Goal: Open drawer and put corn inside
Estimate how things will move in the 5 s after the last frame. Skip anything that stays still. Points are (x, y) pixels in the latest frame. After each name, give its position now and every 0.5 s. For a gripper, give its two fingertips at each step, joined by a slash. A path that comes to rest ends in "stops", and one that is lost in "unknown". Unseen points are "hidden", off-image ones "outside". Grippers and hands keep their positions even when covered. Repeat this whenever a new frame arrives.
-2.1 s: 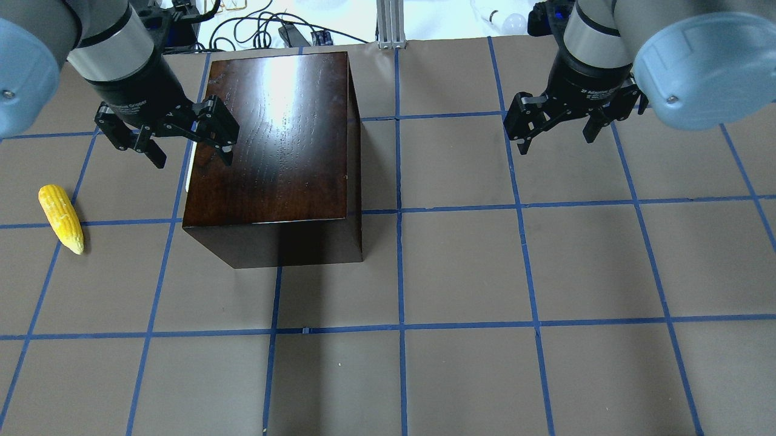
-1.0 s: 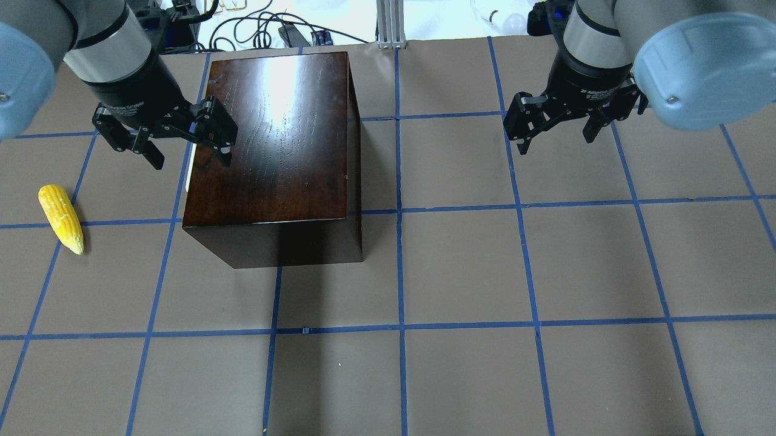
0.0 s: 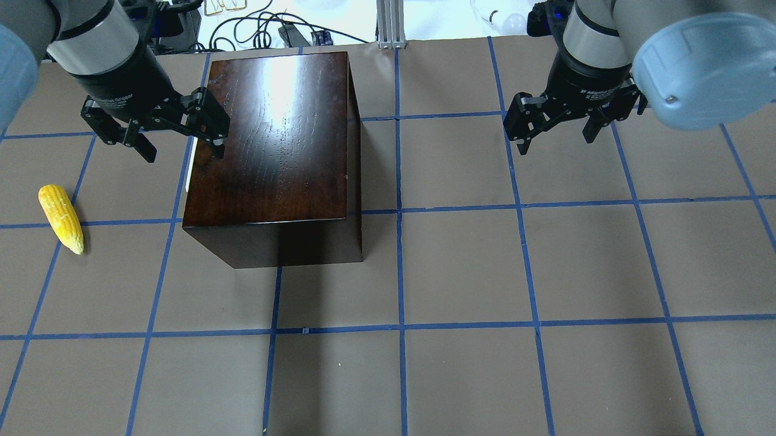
robot's left gripper: (159, 158)/(221, 154) (127, 155)/(189, 147) (90, 148)/(150, 135) (82, 148)/(135, 138) (110, 149)/(154, 141) (134, 148)/(173, 141) (147, 147)/(184, 140) (156, 150)/(192, 143) (164, 151)/(198, 143) (169, 154)/(202, 146) (170, 157)/(203, 149)

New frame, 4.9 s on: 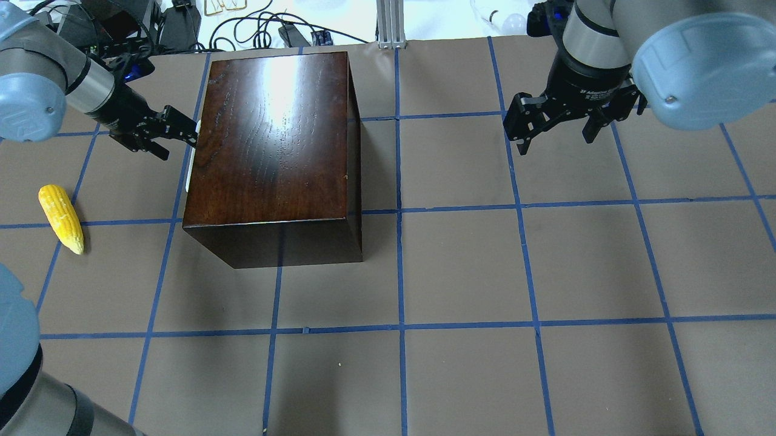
wooden drawer with white handle: (269, 154) (269, 154) (266, 154) (262, 154) (256, 155) (243, 156) (232, 157) (223, 157) (215, 156) (209, 156) (204, 157)
robot's left gripper: (170, 157)/(203, 148) (169, 158)/(202, 149) (163, 155)/(196, 148) (159, 155)/(193, 149) (153, 155)/(186, 148) (142, 157)/(175, 150) (131, 159)/(163, 154) (122, 156)/(154, 152) (115, 152)/(147, 150) (107, 153)/(139, 151) (100, 152)/(133, 149)

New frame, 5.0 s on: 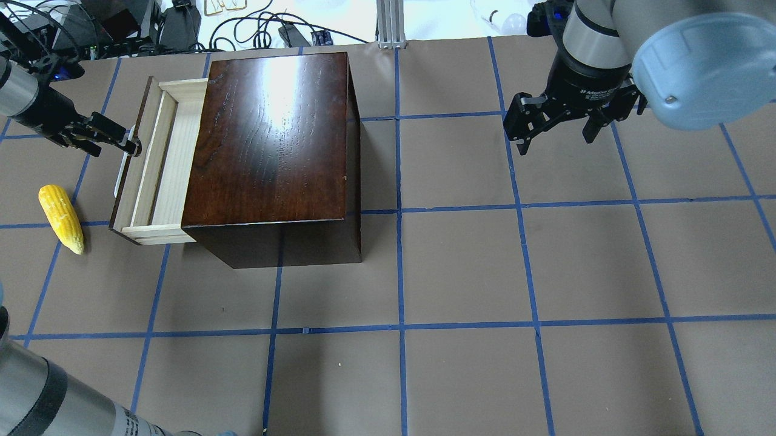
yellow corn cob: (62, 218) (62, 218) (62, 218) (62, 218) (62, 218) (62, 218) (62, 218) (61, 221) (48, 204) (37, 178) (33, 126)
robot's left gripper: (99, 152)/(132, 149) (67, 150)/(106, 145) (23, 175)/(63, 162) (22, 202)/(62, 185) (23, 215)/(65, 199) (32, 220)/(72, 204) (37, 221)/(76, 205) (53, 219)/(72, 211) (44, 201)/(55, 197) (29, 162)/(41, 159) (21, 114)/(35, 112)

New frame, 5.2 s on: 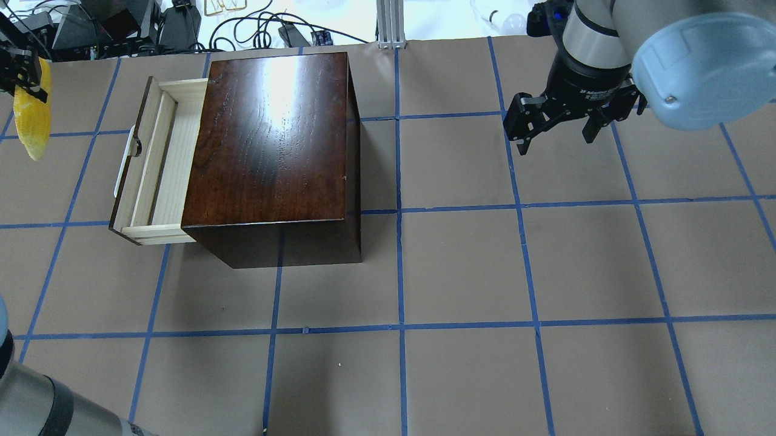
yellow corn cob: (32, 108) (87, 108) (141, 110) (153, 123) (165, 137) (173, 145) stops
robot's left gripper: (29, 101)/(43, 99) (87, 88)/(100, 87) (141, 103)/(153, 103) (159, 125)/(170, 125) (169, 136)/(179, 136) (173, 140)/(186, 140) (163, 139)/(194, 139) (151, 125)/(192, 126) (136, 109)/(180, 110) (151, 94)/(202, 95) (193, 103)/(246, 104)

